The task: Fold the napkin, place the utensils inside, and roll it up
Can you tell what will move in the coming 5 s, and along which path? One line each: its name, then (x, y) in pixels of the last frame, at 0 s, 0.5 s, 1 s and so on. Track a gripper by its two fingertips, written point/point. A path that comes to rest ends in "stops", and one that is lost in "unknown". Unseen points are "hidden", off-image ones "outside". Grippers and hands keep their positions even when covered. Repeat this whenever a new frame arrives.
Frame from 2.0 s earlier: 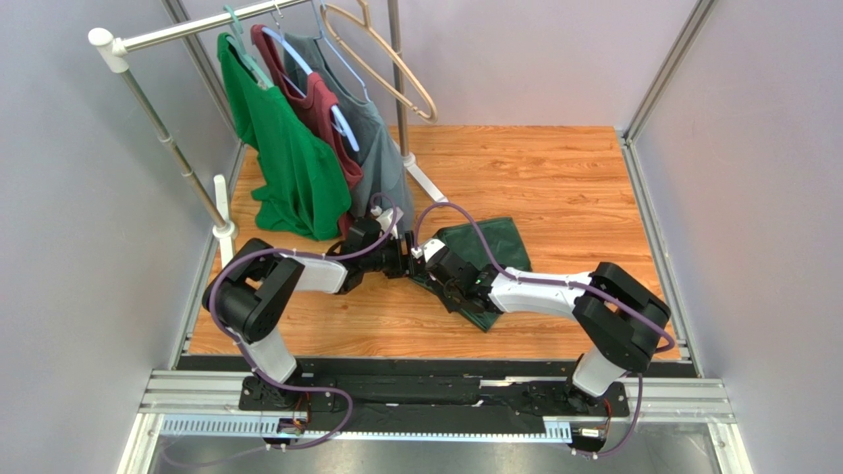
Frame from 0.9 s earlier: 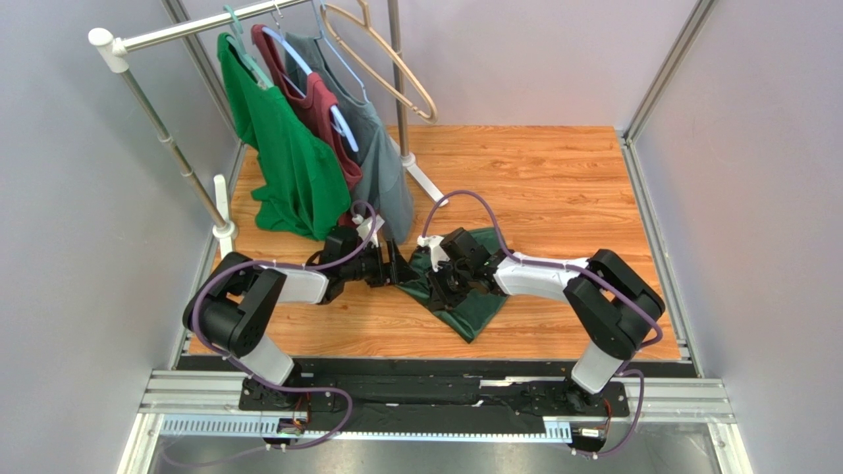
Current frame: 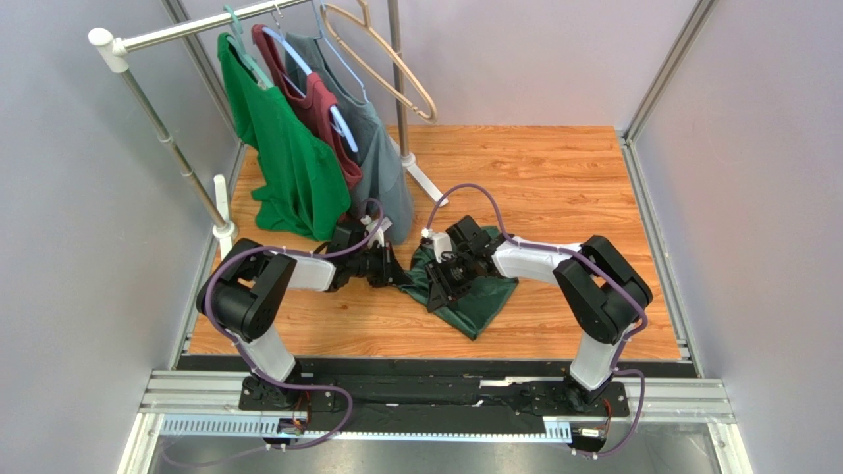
robot's left gripper: (411, 282)/(411, 282) (410, 285)/(410, 285) (411, 285)/(411, 285) (411, 285)/(411, 285) (409, 285)/(413, 284) (393, 275)/(406, 274) (399, 266)/(410, 272) (417, 275)/(426, 283) (419, 280)/(429, 288) (416, 286)/(425, 292) (418, 287)/(421, 288)
robot's right gripper: (430, 309)/(437, 305) (440, 296)/(454, 285) (418, 308)/(430, 292) (425, 310)/(436, 295) (429, 301)/(432, 298) (433, 305)/(434, 303) stops

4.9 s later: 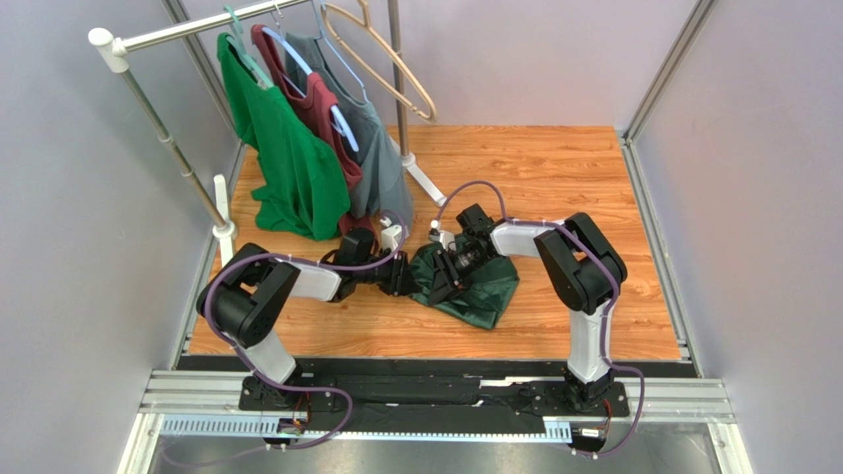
robot's left gripper: (418, 287)/(421, 288) (420, 286)/(423, 287) (421, 286)/(423, 287) (421, 286)/(423, 287) (420, 286)/(423, 287) (413, 280)/(423, 283) (400, 263)/(415, 267) (403, 268)/(417, 271) (412, 258)/(423, 261) (419, 261)/(424, 262) (418, 265)/(418, 265)
robot's right gripper: (430, 302)/(437, 302) (454, 281)/(470, 275) (463, 310)/(481, 299) (470, 315)/(488, 304) (474, 321)/(482, 316) (469, 327)/(474, 325) (466, 329)/(468, 328) (461, 331)/(463, 330) (460, 331)/(463, 331) (460, 330)/(463, 330) (457, 324)/(469, 323)

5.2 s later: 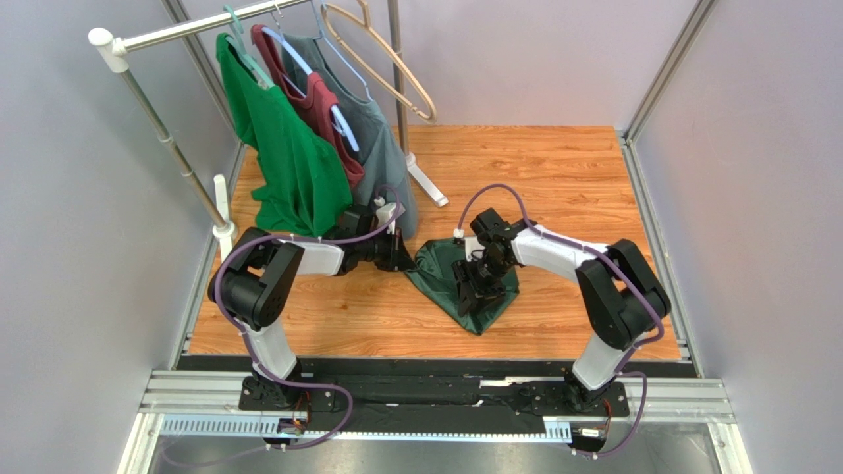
robot's right gripper: (460, 314)/(475, 311) (462, 314)/(477, 305) (467, 330)/(473, 326) (467, 329)/(469, 328) (460, 331)/(472, 330) (464, 323)/(479, 318) (464, 331)/(474, 326) (466, 333)/(467, 333) (472, 330)/(472, 330) (461, 323)/(476, 319) (459, 323)/(476, 312)

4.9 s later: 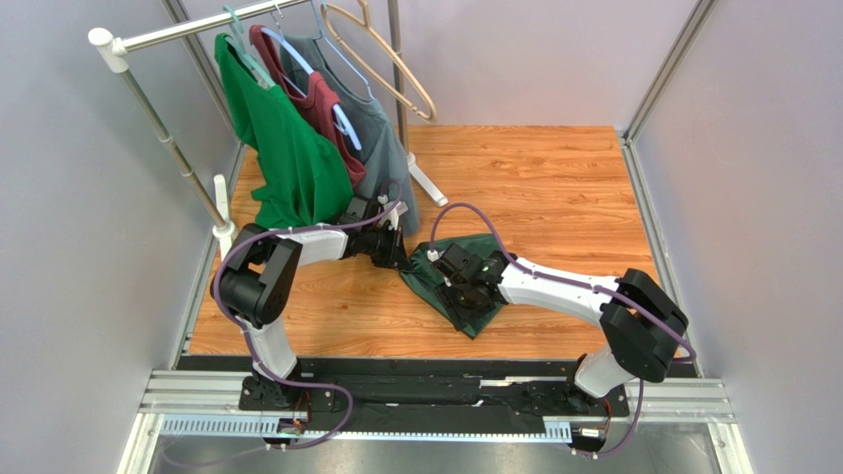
robot's right gripper: (458, 326)/(473, 316) (458, 324)/(473, 314) (457, 331)/(471, 323) (456, 339)/(471, 329) (458, 337)/(462, 335) (451, 343)/(452, 343) (446, 344)/(447, 344) (450, 342)/(450, 342) (450, 340)/(451, 340) (451, 323)/(466, 320) (431, 313)/(450, 299)

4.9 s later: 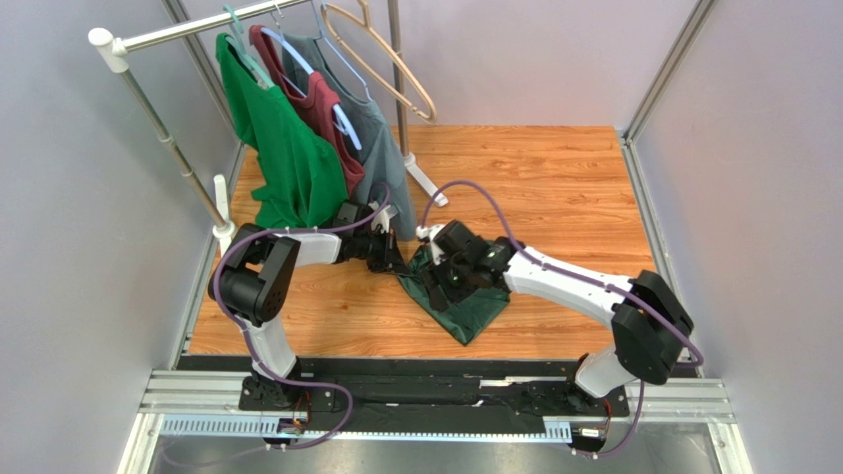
robot's left gripper: (410, 274)/(410, 274) (409, 275)/(409, 275) (406, 274)/(411, 273) (394, 264)/(407, 264) (385, 271)/(400, 273) (378, 276)/(393, 280) (388, 276)/(400, 280) (398, 271)/(405, 273) stops
robot's right gripper: (434, 306)/(454, 293) (439, 324)/(457, 309) (445, 325)/(447, 324) (437, 328)/(439, 327) (436, 327)/(438, 326) (438, 325)/(439, 325) (439, 323)/(440, 323) (439, 323)/(440, 323) (437, 317)/(445, 318) (444, 300)/(462, 295) (436, 320)/(453, 304)

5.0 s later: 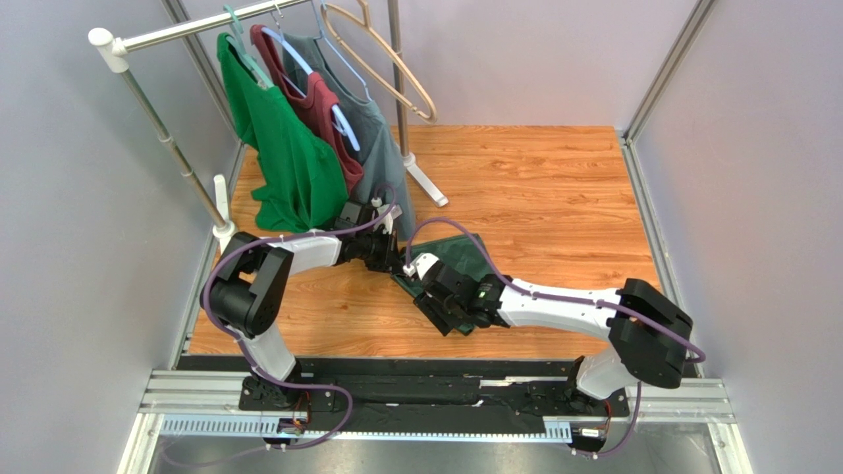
robot's left gripper: (404, 272)/(404, 272) (405, 272)/(405, 272) (394, 267)/(408, 269) (379, 276)/(394, 279) (380, 275)/(394, 281) (387, 272)/(402, 277) (395, 262)/(408, 267) (406, 262)/(406, 262) stops
robot's right gripper: (438, 321)/(454, 305) (441, 320)/(449, 309) (441, 318)/(443, 317) (435, 327)/(436, 326) (436, 324)/(437, 323) (437, 320)/(438, 320) (437, 317)/(438, 317) (437, 314)/(438, 314) (436, 297)/(452, 293) (422, 308)/(437, 293) (430, 306)/(439, 297)

